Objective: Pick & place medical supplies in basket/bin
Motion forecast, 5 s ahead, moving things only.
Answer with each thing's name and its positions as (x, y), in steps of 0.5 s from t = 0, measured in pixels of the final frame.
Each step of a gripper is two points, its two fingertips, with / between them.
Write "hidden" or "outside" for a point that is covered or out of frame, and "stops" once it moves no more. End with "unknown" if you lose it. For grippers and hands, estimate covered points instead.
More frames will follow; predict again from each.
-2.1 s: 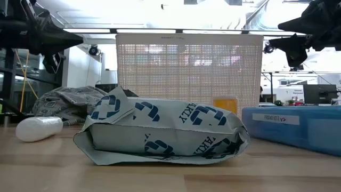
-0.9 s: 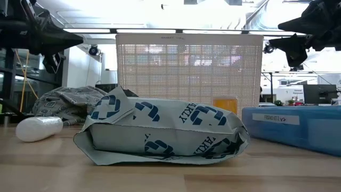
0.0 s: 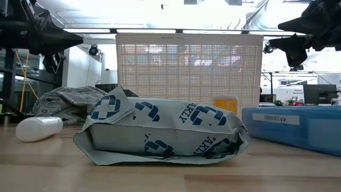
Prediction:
robot's left gripper: (82, 37)/(81, 34) (80, 17)/(79, 13) outside outside outside outside outside outside outside outside outside
robot's right gripper: (279, 27)/(269, 41) (279, 27)/(269, 41) outside outside outside outside outside outside outside outside outside

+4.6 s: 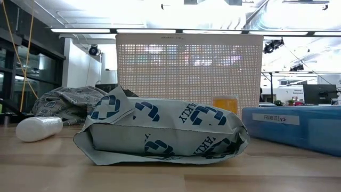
robot's right gripper: outside outside outside (287, 12)/(298, 32) (262, 20)/(273, 44) (263, 16)/(273, 47) (263, 7)/(273, 40) (244, 22)/(253, 48) outside/(236, 10) (228, 34)/(240, 45) (211, 50)/(227, 60)

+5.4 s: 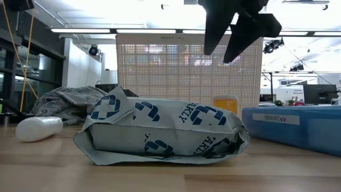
robot's right gripper: (210, 54)/(227, 64) (213, 53)/(228, 64) (212, 56)/(225, 66) (217, 66)/(232, 73) (217, 67)/(231, 74) (213, 67)/(227, 74) (212, 67)/(226, 74) (211, 66)/(227, 74) (208, 64)/(231, 76) (207, 64)/(229, 76) (217, 84)/(239, 89)

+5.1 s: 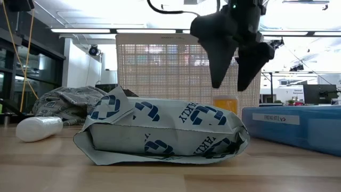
orange pill bottle with white cap: (225, 116) (225, 116) (225, 116) (225, 116) (225, 116) (225, 115) (224, 113) (223, 112) stops
robot's right gripper: (217, 88)/(239, 93) (209, 95)/(233, 99) (206, 95)/(228, 99) (207, 107)/(231, 112) (205, 109)/(229, 114) (207, 109)/(227, 113) (207, 109)/(228, 113) (210, 110)/(225, 113) stops

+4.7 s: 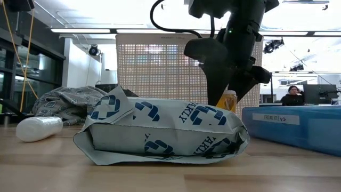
orange pill bottle with white cap: (223, 109) (221, 110) (219, 106) (200, 80) (180, 39) (176, 7) (197, 21) (193, 43) (189, 66) (187, 78) (187, 83)
robot's left gripper: (25, 3)/(24, 0) (25, 3)/(24, 0) (25, 3)/(24, 0) (25, 3)/(24, 0) (25, 3)/(24, 0) (26, 4)/(25, 1) (28, 4)/(26, 1) (28, 4)/(27, 1) (29, 4)/(27, 1) outside outside
robot's right gripper: (211, 108)/(225, 112) (210, 108)/(224, 111) (210, 108)/(224, 112) (197, 90)/(211, 96) (166, 24)/(179, 39) outside (190, 19)/(198, 24) (195, 38)/(203, 41) (183, 69)/(191, 70) (182, 80)/(188, 81) (178, 80)/(184, 81)

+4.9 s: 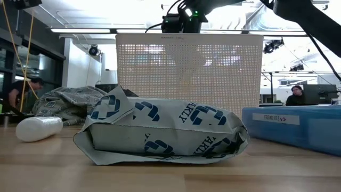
orange pill bottle with white cap: (186, 79) (188, 99) hidden hidden hidden hidden hidden hidden hidden hidden hidden
robot's right gripper: (179, 80)/(185, 81) (186, 98)/(191, 98) (180, 100)/(186, 100) (181, 100)/(186, 100) (182, 100)/(188, 100) (183, 101)/(190, 100) (188, 101)/(194, 101) (189, 98)/(195, 99) (178, 65)/(184, 69) (174, 28)/(180, 37) outside/(171, 5)

